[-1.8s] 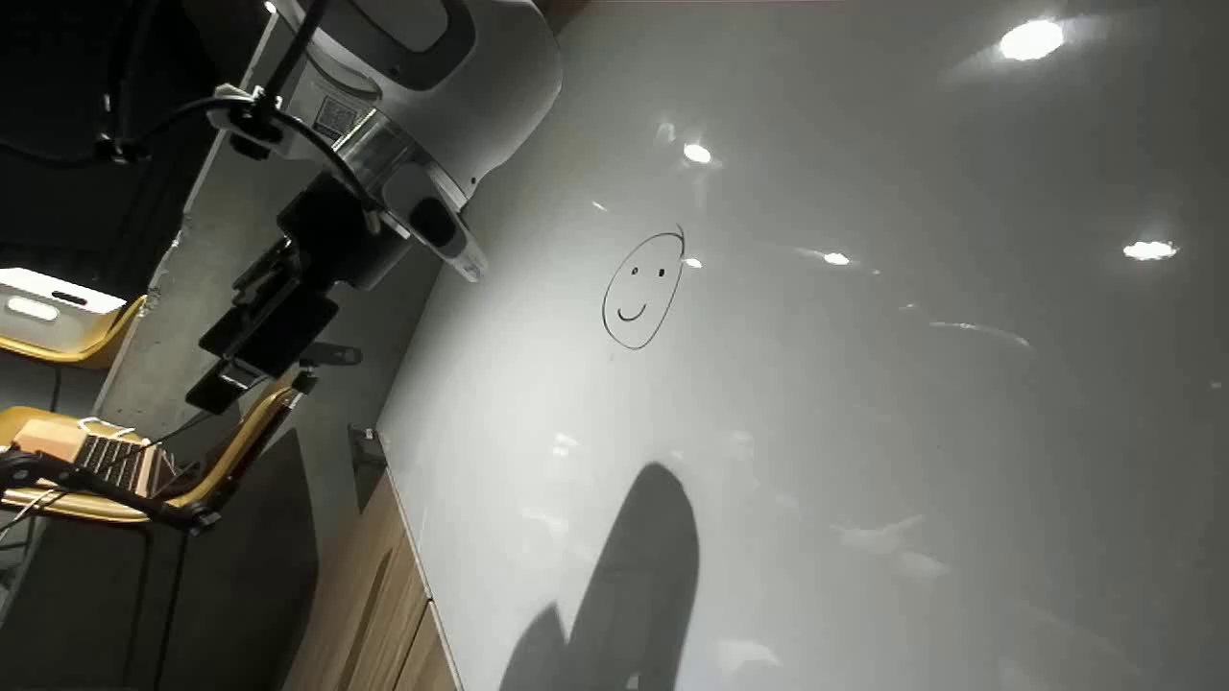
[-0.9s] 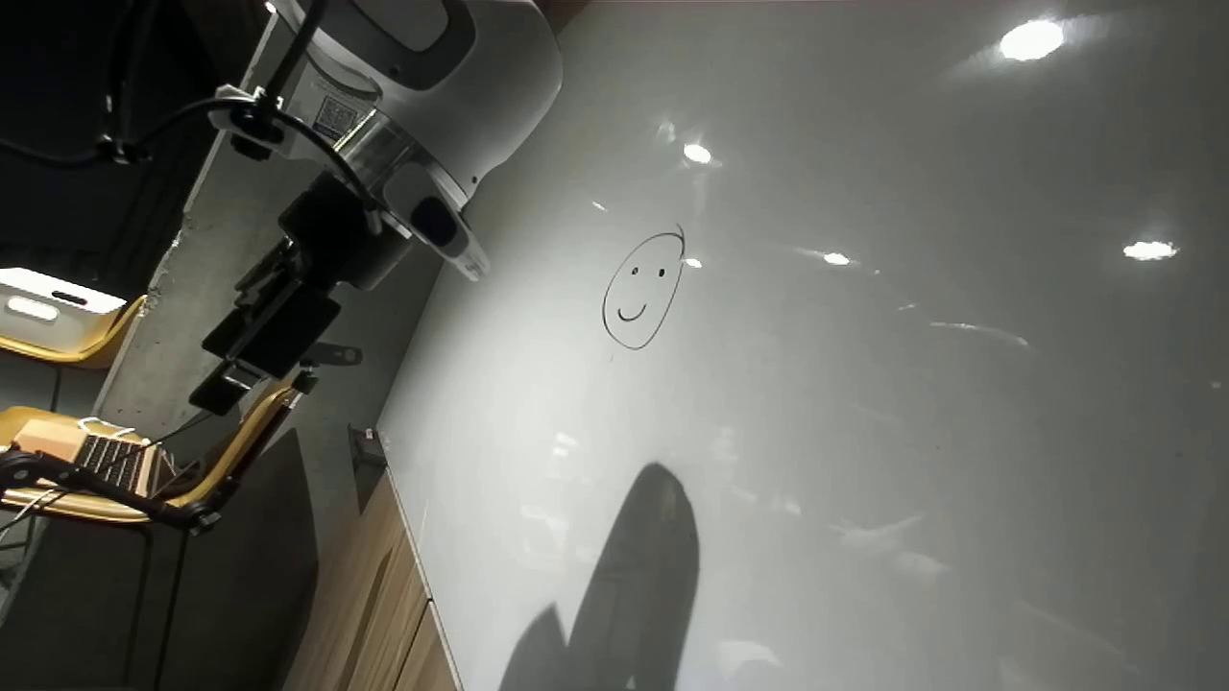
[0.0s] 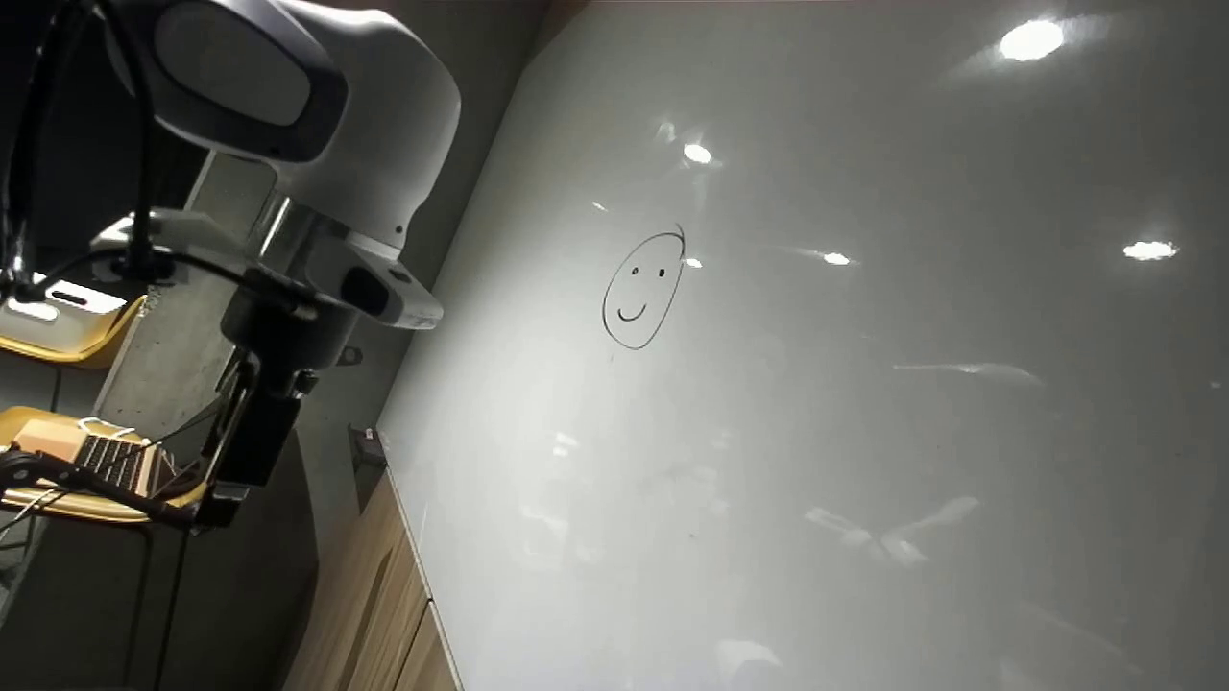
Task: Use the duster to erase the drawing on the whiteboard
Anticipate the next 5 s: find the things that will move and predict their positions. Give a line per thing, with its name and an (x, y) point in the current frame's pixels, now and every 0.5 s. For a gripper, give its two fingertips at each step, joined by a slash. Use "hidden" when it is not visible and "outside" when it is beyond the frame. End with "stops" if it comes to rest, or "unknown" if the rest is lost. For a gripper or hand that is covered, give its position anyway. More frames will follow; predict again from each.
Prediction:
gripper: (206, 520)/(210, 457) (252, 635)/(241, 569) outside/(190, 689) outside outside outside outside outside outside outside outside

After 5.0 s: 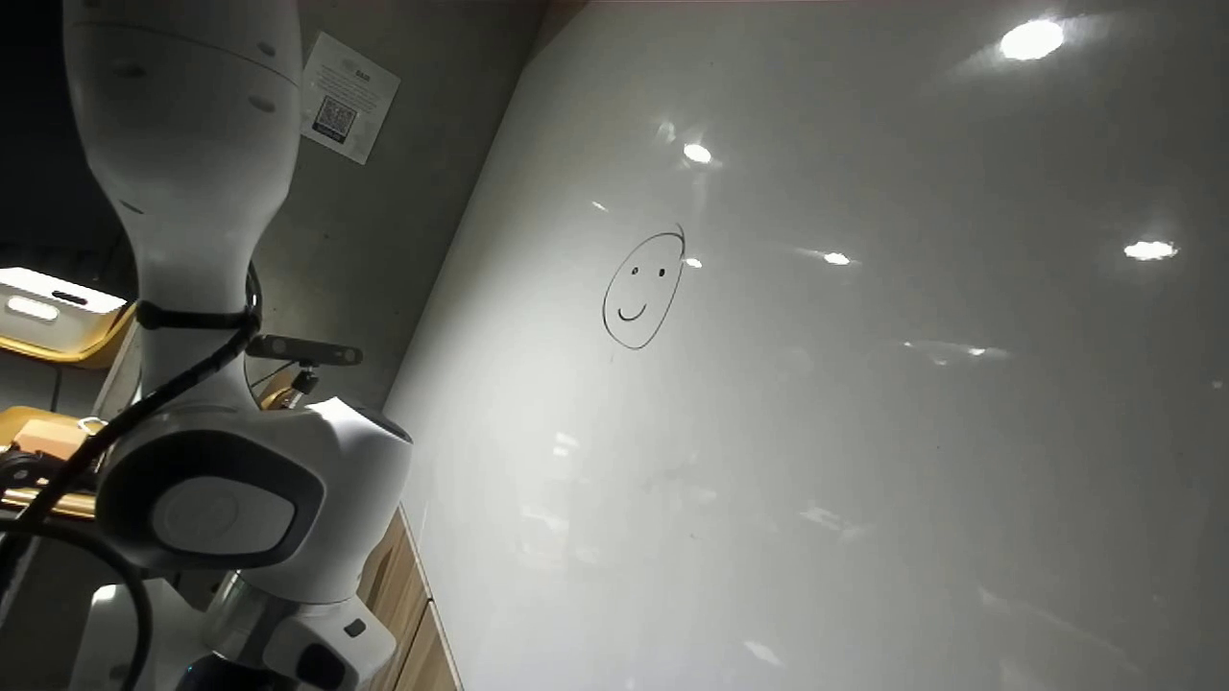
black rectangular duster: hidden hidden hidden hidden hidden (215, 685) (263, 604) (375, 466) (471, 390) (544, 356) (571, 361)
gripper: outside outside outside outside outside outside (310, 607)/(299, 573) (421, 442)/(402, 426) (509, 370)/(487, 361) (584, 332)/(559, 326) (604, 342)/(578, 337)

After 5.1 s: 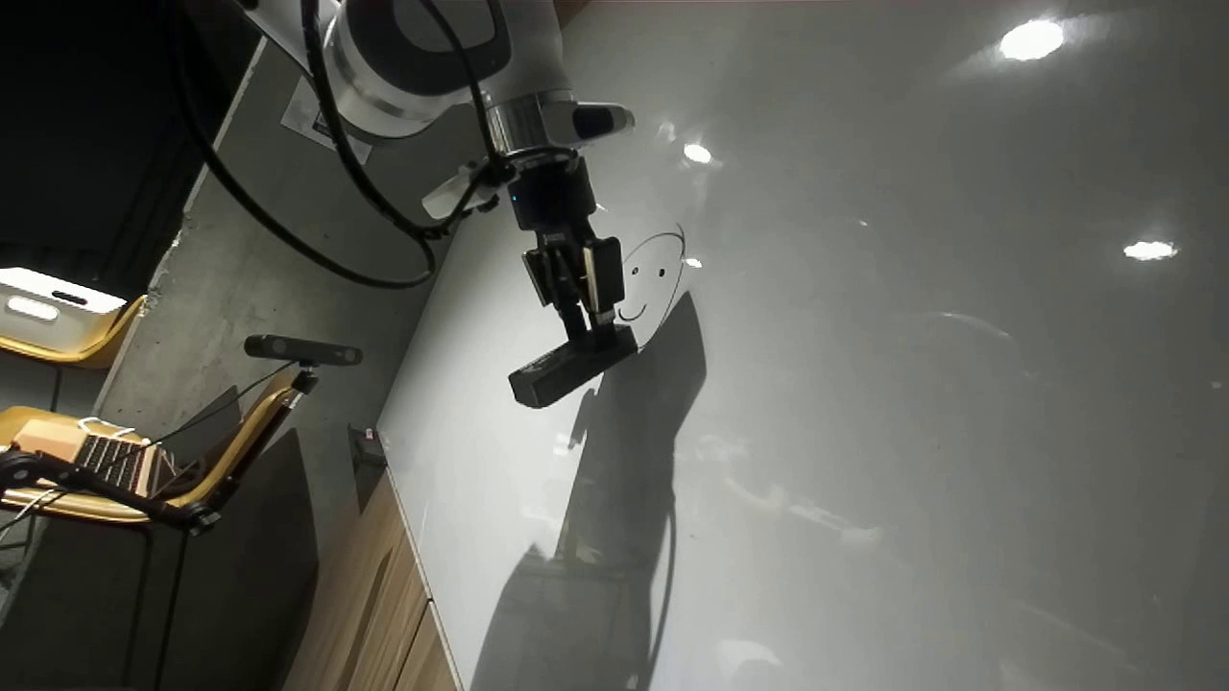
black rectangular duster: (572, 367) (574, 370) (582, 353) (597, 313) (609, 276) (604, 268) (584, 314) (566, 387) (570, 398) (582, 356) (599, 293)
gripper: (606, 347)/(579, 343) (608, 351)/(580, 347) (615, 335)/(589, 332) (627, 297)/(602, 298) (649, 241)/(622, 246) (653, 216)/(626, 224) (605, 290)/(581, 294) (598, 373)/(573, 375) (601, 388)/(576, 389) (619, 323)/(593, 329) (631, 267)/(605, 276)

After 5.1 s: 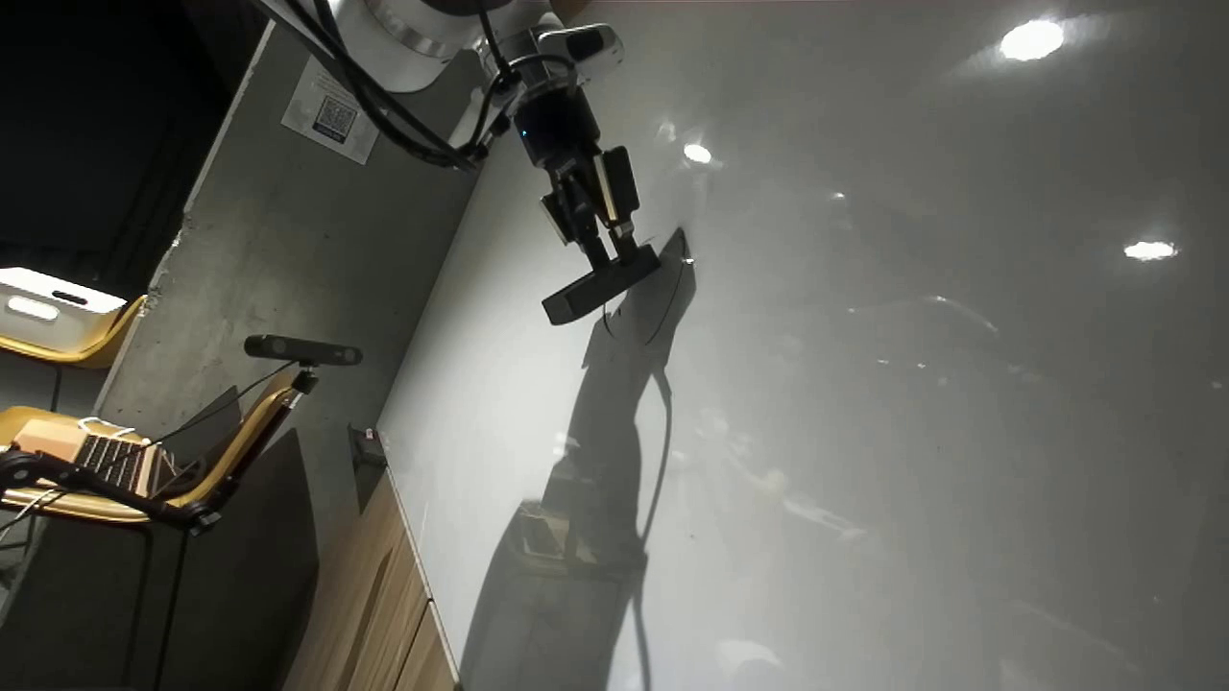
black rectangular duster: (601, 284) (606, 246) (586, 286) (562, 360) (559, 370) (567, 330) (576, 284) (605, 255) (602, 253) (576, 300) (574, 357)
gripper: (631, 261)/(606, 271) (634, 220)/(609, 232) (615, 262)/(591, 271) (594, 340)/(570, 344) (592, 354)/(568, 358) (596, 303)/(573, 309) (604, 264)/(581, 272) (633, 232)/(609, 243) (641, 221)/(616, 233) (598, 279)/(575, 286) (602, 333)/(577, 341)

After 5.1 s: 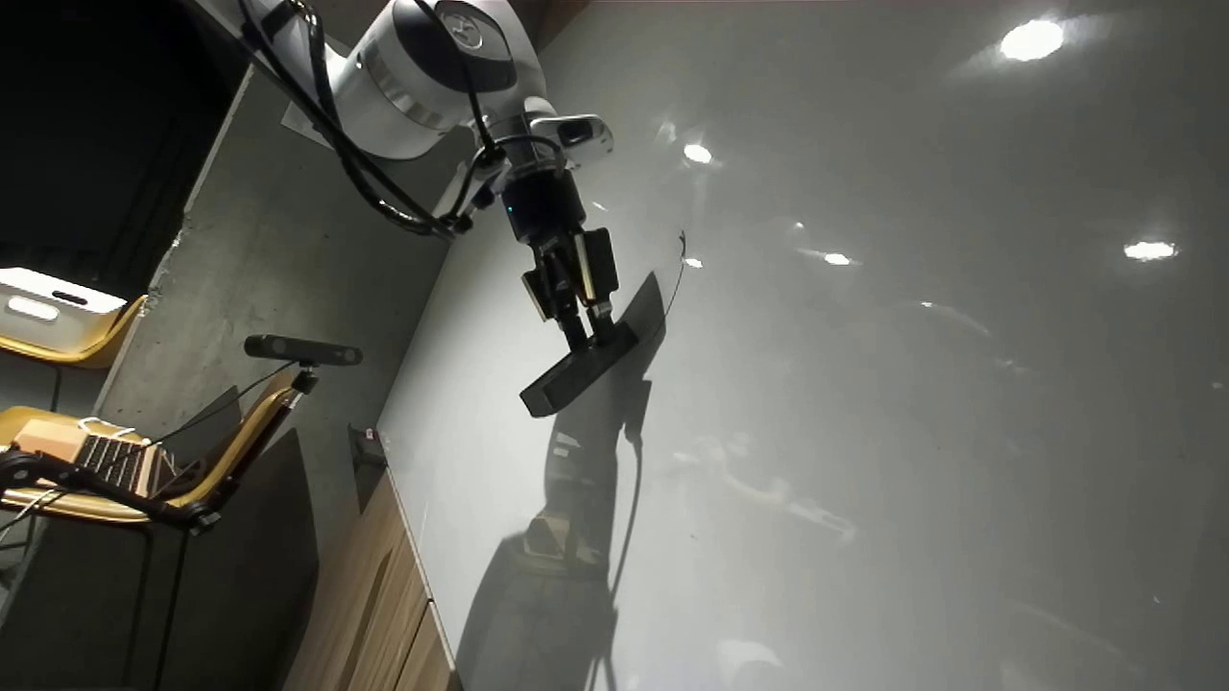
black rectangular duster: (578, 370) (577, 372) (559, 344) (579, 305) (599, 267) (588, 294) (578, 321) (572, 345) (586, 355) (613, 360) (644, 360)
gripper: (607, 342)/(582, 350) (605, 346)/(580, 354) (583, 318)/(560, 326) (600, 274)/(578, 285) (621, 239)/(598, 253) (637, 244)/(612, 259) (609, 280)/(586, 291) (580, 319)/(559, 327) (594, 324)/(572, 333) (623, 326)/(599, 337) (654, 323)/(628, 338)

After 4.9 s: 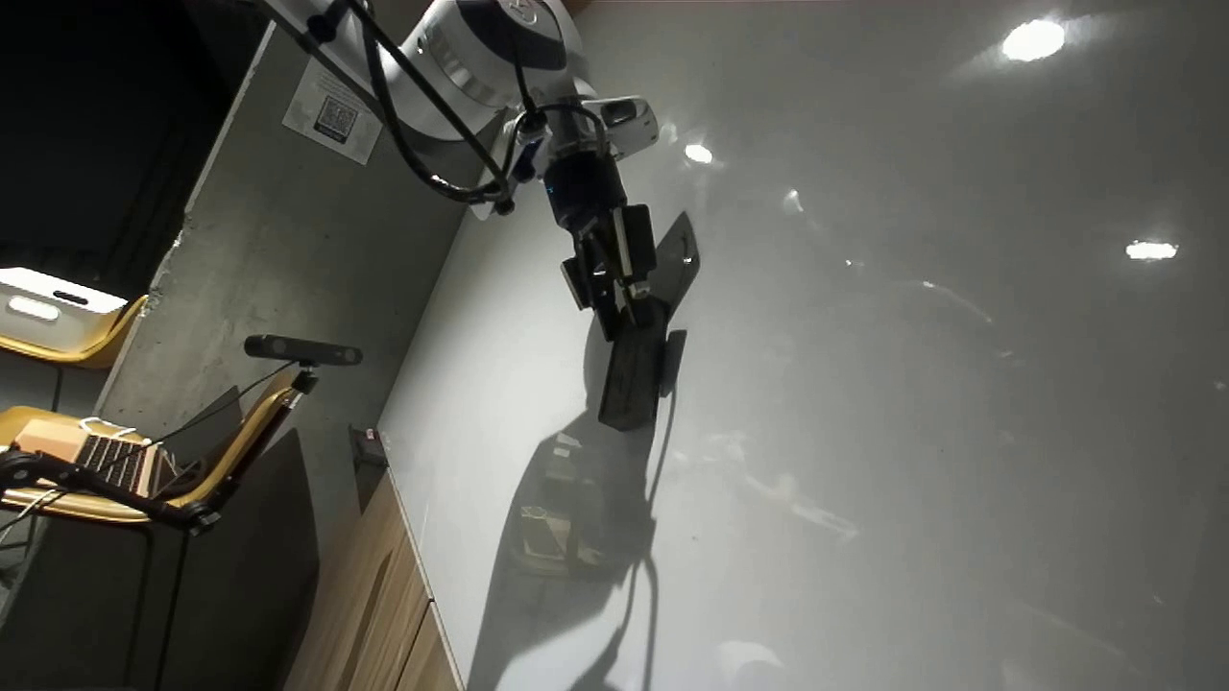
black rectangular duster: (634, 363) (671, 352) (681, 284) (673, 250) (670, 250) (696, 254) (704, 263) (684, 303) (616, 402) (484, 515) (338, 612)
gripper: (644, 325)/(619, 339) (683, 310)/(655, 328) (708, 242)/(679, 266) (675, 209)/(651, 230) (678, 211)/(653, 231) (708, 213)/(678, 237) (723, 214)/(691, 240) (703, 251)/(672, 274) (638, 358)/(611, 371) (529, 463)/(508, 466) (319, 594)/(318, 577)

